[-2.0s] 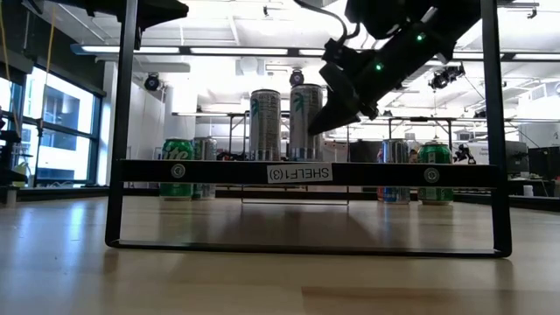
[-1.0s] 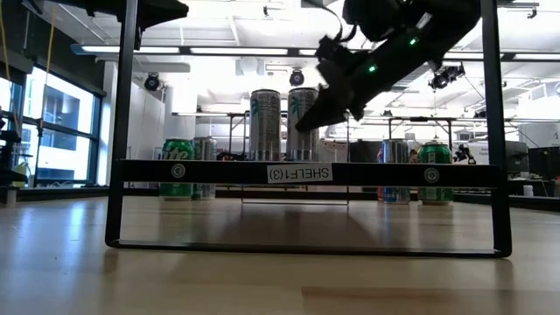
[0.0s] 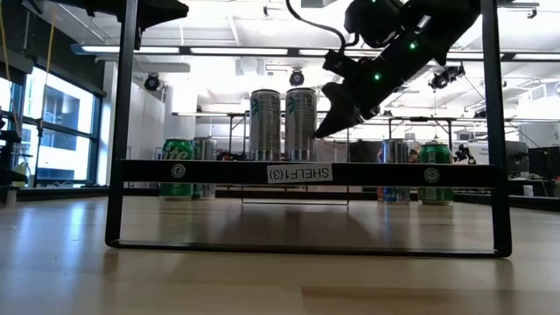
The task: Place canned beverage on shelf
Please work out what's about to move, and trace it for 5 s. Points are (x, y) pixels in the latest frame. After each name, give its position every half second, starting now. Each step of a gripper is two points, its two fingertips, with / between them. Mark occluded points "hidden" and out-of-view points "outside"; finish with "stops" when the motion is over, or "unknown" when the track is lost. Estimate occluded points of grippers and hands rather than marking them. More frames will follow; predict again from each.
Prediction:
robot's right gripper: (317, 135)/(317, 135) (313, 130)/(313, 130) (311, 126)/(311, 126) (310, 126)/(310, 126) (308, 126)/(308, 126) (330, 91)/(330, 91) outside outside outside outside outside

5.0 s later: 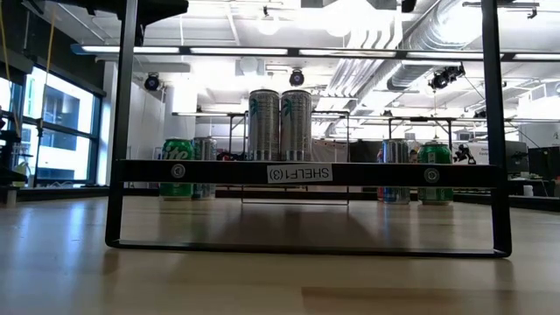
robot's left gripper: (187, 9)/(187, 9) (195, 6)/(196, 3) (188, 73)/(202, 68) (181, 99)/(198, 97) (180, 131)/(197, 129) (170, 139)/(187, 139) (171, 140)/(190, 139) (167, 139)/(193, 139) (166, 148)/(193, 147) (165, 154)/(192, 155) (164, 161)/(192, 162)

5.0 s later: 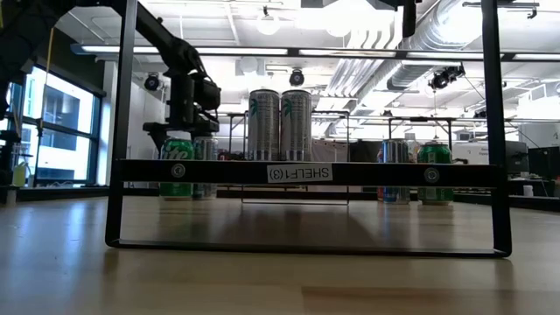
orange Fanta can: hidden hidden hidden (183, 149) (196, 118) (217, 66) (238, 14) hidden (283, 10) (271, 55) (255, 115)
robot's left gripper: (164, 161)/(192, 162) (166, 161)/(189, 162) (169, 161)/(186, 161) (167, 160)/(184, 160) (182, 100)/(198, 97) (193, 72)/(208, 66) (221, 23)/(232, 8) outside outside (252, 67)/(257, 50) (255, 106)/(256, 98)

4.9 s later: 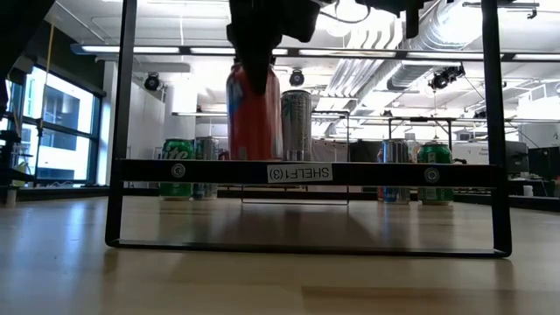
robot's left gripper: (255, 104)/(256, 95) (260, 105)/(260, 96) (260, 106)/(259, 96) (260, 106)/(257, 94) (260, 105)/(257, 90) (279, 30)/(275, 0) outside outside outside outside outside

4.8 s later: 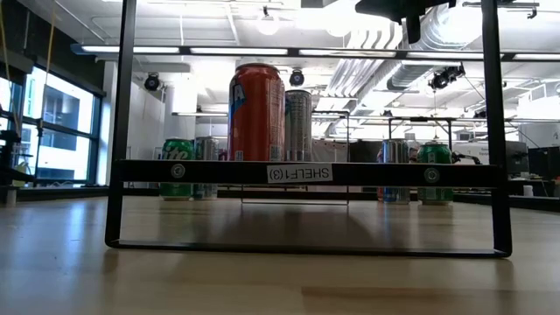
robot's left gripper: outside outside outside outside (183, 37)/(183, 37) (179, 31)/(179, 31) (215, 83)/(215, 83) (261, 104)/(261, 104) (272, 109)/(272, 109) (274, 117)/(274, 117) (269, 121)/(269, 121)
robot's right gripper: (355, 9)/(355, 9) (355, 9)/(355, 9) (355, 10)/(355, 10) (356, 16)/(356, 16) (356, 16)/(356, 16) (356, 17)/(356, 17) (357, 24)/(357, 24) stops

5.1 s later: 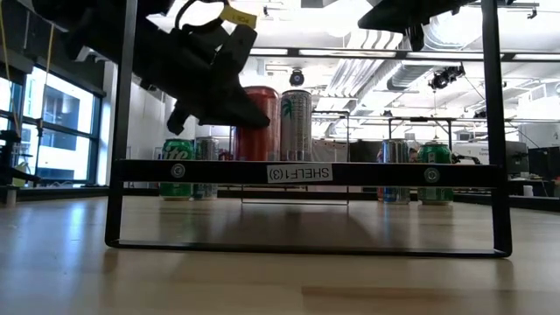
robot's left gripper: (264, 124)/(264, 124) (262, 128)/(262, 128) (258, 134)/(258, 134) (257, 131)/(257, 131) (252, 91)/(252, 91) (215, 119)/(215, 119) (229, 136)/(229, 136) (236, 128)/(236, 128) (231, 118)/(231, 118) outside outside
robot's right gripper: (357, 24)/(357, 24) (357, 24)/(357, 24) (357, 24)/(357, 24) (357, 25)/(357, 25) (357, 25)/(357, 25) (357, 26)/(357, 26) (357, 25)/(357, 25) (357, 25)/(357, 25) (357, 26)/(357, 26) (355, 1)/(355, 1) outside

